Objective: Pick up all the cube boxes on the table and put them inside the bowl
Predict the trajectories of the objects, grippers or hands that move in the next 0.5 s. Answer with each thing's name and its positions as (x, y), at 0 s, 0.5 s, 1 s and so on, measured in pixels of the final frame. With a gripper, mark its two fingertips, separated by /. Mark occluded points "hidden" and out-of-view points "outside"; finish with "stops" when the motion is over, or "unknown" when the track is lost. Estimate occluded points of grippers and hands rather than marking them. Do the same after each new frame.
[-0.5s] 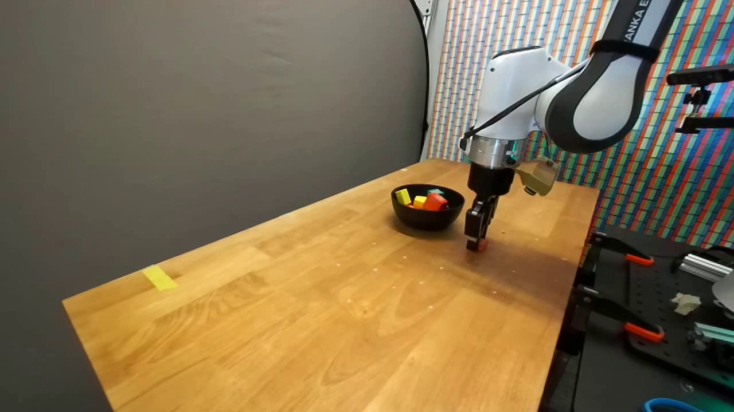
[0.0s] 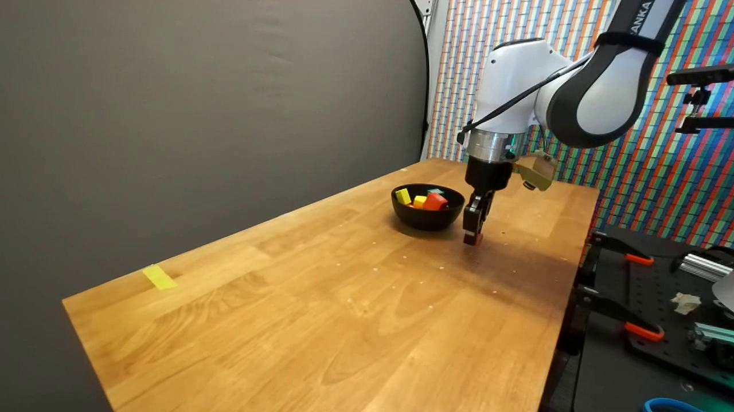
small red cube: (476, 238) (461, 175)
gripper: (472, 237)/(468, 244) (463, 168)/(459, 176)

